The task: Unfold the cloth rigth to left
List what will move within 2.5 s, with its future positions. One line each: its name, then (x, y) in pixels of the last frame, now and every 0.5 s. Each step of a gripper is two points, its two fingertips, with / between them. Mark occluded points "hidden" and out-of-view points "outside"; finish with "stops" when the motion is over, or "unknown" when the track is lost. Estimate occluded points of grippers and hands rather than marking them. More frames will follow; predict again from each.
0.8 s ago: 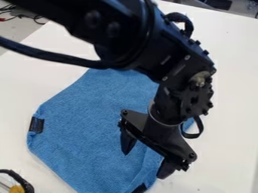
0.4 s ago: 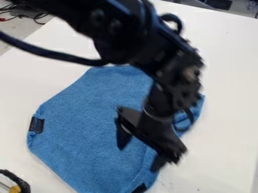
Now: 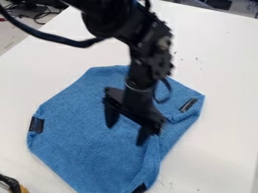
blue cloth: (111, 124) (111, 124) (110, 124) (92, 125) (73, 125) (59, 125)
black robot gripper: (110, 128)/(139, 145) (74, 127)/(101, 139) (64, 127)/(89, 136) (43, 130)/(68, 140) (21, 134)/(47, 144) (4, 137)/(30, 147)

